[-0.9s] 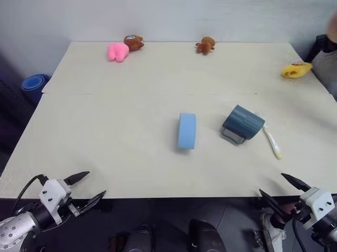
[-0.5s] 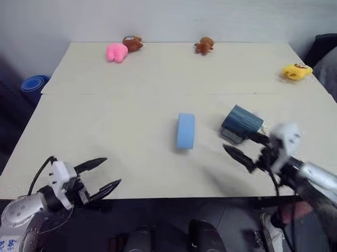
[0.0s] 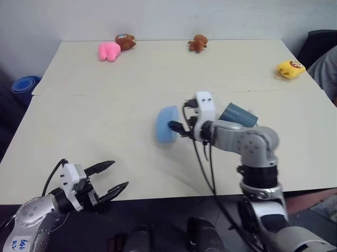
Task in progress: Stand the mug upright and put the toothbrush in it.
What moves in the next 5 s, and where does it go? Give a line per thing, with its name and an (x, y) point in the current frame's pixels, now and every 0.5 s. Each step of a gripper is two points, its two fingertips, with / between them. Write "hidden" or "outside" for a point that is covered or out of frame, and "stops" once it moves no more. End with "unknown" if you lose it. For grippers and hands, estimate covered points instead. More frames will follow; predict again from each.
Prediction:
light blue curved block: (167, 124) (154, 125) (160, 114) (214, 94) (291, 117) (297, 123) (287, 125) (280, 127) (276, 127) stops
dark teal mug: (237, 121) (233, 120) (237, 121) (239, 121) (239, 121) (240, 121) (243, 122) (245, 119) (240, 116) (214, 118) (188, 120)
left gripper: (115, 161)/(128, 182) (114, 162)/(128, 182) (116, 159)/(130, 179) (125, 152)/(139, 174) (143, 141)/(154, 165) (144, 141)/(155, 165) (142, 144)/(153, 167) (141, 145)/(152, 168) (141, 143)/(153, 165) (138, 139)/(151, 160) (134, 135)/(149, 156)
right gripper: (168, 124)/(177, 114) (153, 135)/(162, 122) (165, 126)/(174, 114) (218, 112)/(228, 101) (288, 133)/(300, 121) (277, 137)/(295, 123) (240, 141)/(256, 126) (218, 142)/(231, 128) (221, 130)/(226, 123) (196, 133)/(205, 127) (176, 142)/(189, 130)

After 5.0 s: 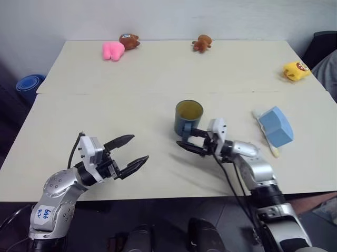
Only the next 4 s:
light blue curved block: (275, 127) (280, 125) (285, 124) (287, 121) (286, 122) (284, 122) (285, 120) (289, 121) (288, 120)
white and yellow toothbrush: (266, 134) (266, 134) (266, 134) (266, 134) (265, 133) (264, 133) (232, 120) (201, 78) (186, 94)
left gripper: (134, 135)/(149, 156) (136, 136)/(150, 157) (138, 137)/(151, 157) (139, 138)/(152, 159) (138, 138)/(151, 159) (137, 139)/(150, 160) (144, 146)/(153, 172) (137, 136)/(150, 157) (129, 137)/(144, 157)
right gripper: (176, 142)/(189, 130) (207, 139)/(220, 127) (238, 136)/(252, 123) (256, 130)/(272, 117) (256, 133)/(268, 123) (255, 136)/(265, 129) (229, 125)/(232, 121) (198, 88)/(204, 84) (202, 97)/(213, 81)

